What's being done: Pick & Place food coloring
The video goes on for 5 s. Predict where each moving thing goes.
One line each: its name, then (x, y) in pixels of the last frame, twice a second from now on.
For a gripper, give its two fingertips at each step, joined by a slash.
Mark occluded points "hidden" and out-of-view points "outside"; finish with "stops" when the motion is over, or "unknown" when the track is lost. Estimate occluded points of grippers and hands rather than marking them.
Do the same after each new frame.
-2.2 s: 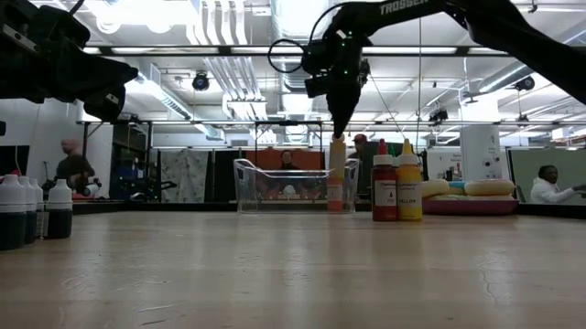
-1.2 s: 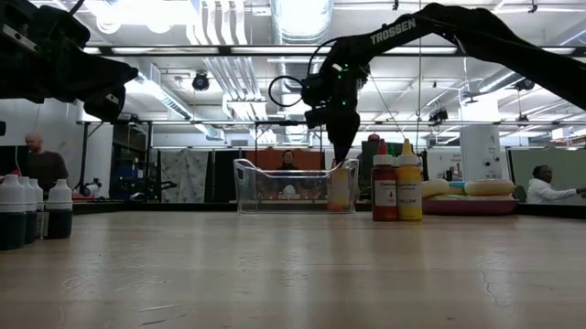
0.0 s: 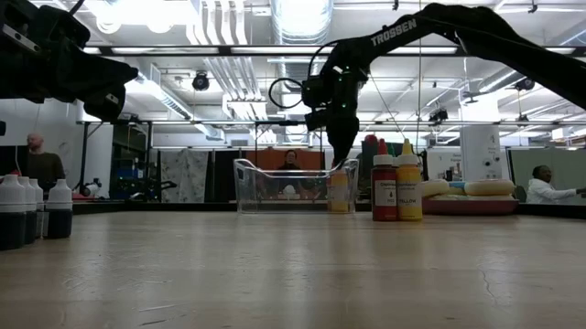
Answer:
robot's right gripper: (339, 166)/(339, 167) (342, 136)/(342, 138) (351, 106)/(348, 111) (382, 98)/(377, 102) (403, 82)/(398, 89) (406, 90)/(404, 97) (416, 106)/(413, 113) (406, 120)/(402, 127) (410, 139)/(406, 144) (408, 147)/(405, 152) (411, 157)/(408, 161)

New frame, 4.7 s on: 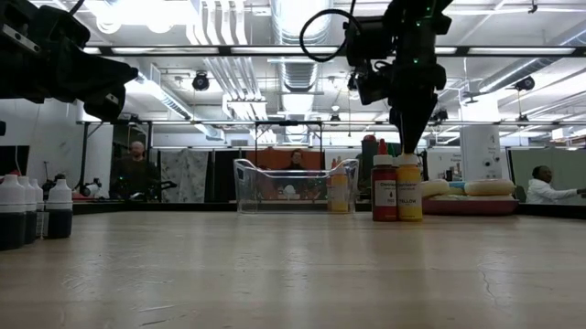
yellow food coloring bottle: (409, 185) (409, 185) (409, 185) (411, 185) (420, 147) (393, 120) (359, 120) (342, 141) (345, 162) (346, 171) (345, 180)
robot's right gripper: (410, 152)/(407, 156) (410, 162)/(407, 166) (410, 164)/(408, 168) (410, 165)/(409, 167) (428, 128)/(426, 132) (396, 97)/(396, 100) (363, 104)/(362, 106) (344, 124)/(343, 126) (348, 144)/(349, 145) (349, 153)/(350, 154) (348, 162)/(350, 163)

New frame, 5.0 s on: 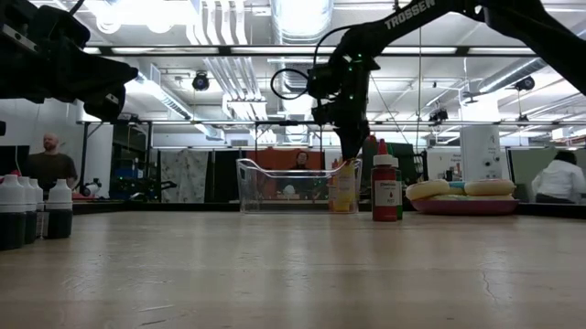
robot's right gripper: (348, 162)/(350, 163) (346, 165)/(347, 165) (346, 165)/(348, 166) (347, 151)/(350, 152) (357, 126)/(359, 128) (373, 124)/(371, 128) (393, 110)/(385, 115) (394, 98)/(383, 103) (395, 105)/(381, 110) (391, 108)/(376, 112) (394, 107)/(374, 112)

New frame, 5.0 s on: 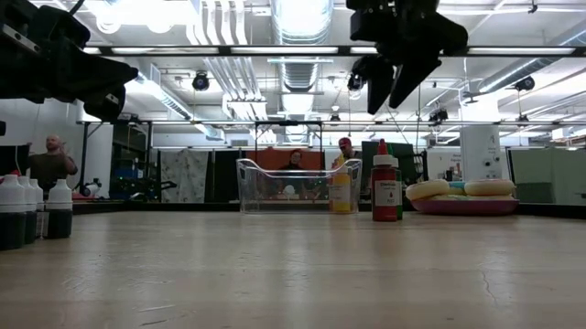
red food coloring bottle: (384, 186) (384, 186) (384, 186) (384, 186) (384, 186) (383, 184) (375, 171) (364, 149) (353, 128) (345, 138) (345, 154)
robot's right gripper: (394, 107)/(374, 112) (394, 139)/(371, 140) (397, 153)/(376, 155) (398, 157)/(378, 158) (391, 160)/(374, 161) (390, 162)/(378, 162) (377, 142)/(370, 142) (359, 95)/(355, 96) (357, 102)/(354, 103) (345, 118)/(343, 119) (348, 136)/(346, 137)

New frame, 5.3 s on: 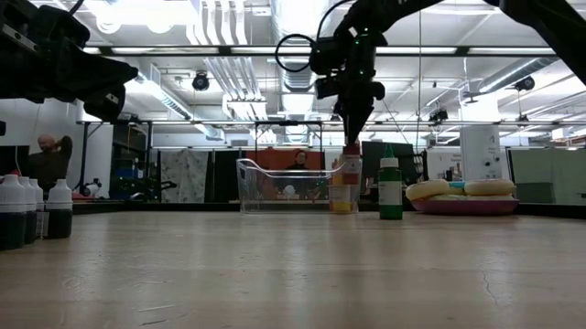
red food coloring bottle: (351, 161) (350, 166) (350, 172) (351, 176) (349, 177) (349, 178) (339, 187) stops
robot's right gripper: (353, 141)/(350, 142) (350, 143)/(348, 145) (350, 156)/(348, 156) (351, 158)/(348, 159) (349, 158)/(347, 159) (350, 159)/(347, 160) (351, 159)/(346, 160) (352, 128)/(349, 130) (358, 107)/(353, 110) (358, 93)/(352, 98) (371, 73)/(361, 81)

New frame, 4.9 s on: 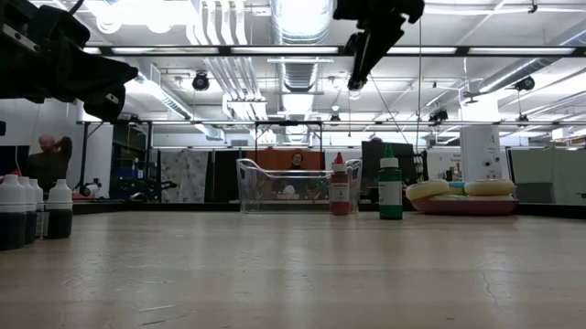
green food coloring bottle: (390, 186) (390, 186) (390, 186) (390, 186) (390, 186) (390, 186) (389, 182) (382, 163) (359, 137) (336, 111) (314, 133)
robot's right gripper: (365, 74)/(357, 81) (397, 92)/(381, 102) (398, 123)/(380, 129) (398, 142)/(382, 146) (398, 158)/(384, 160) (395, 161)/(384, 163) (390, 164)/(386, 164) (385, 132)/(381, 133) (363, 85)/(361, 88) (341, 92)/(340, 93) (317, 113)/(318, 114)

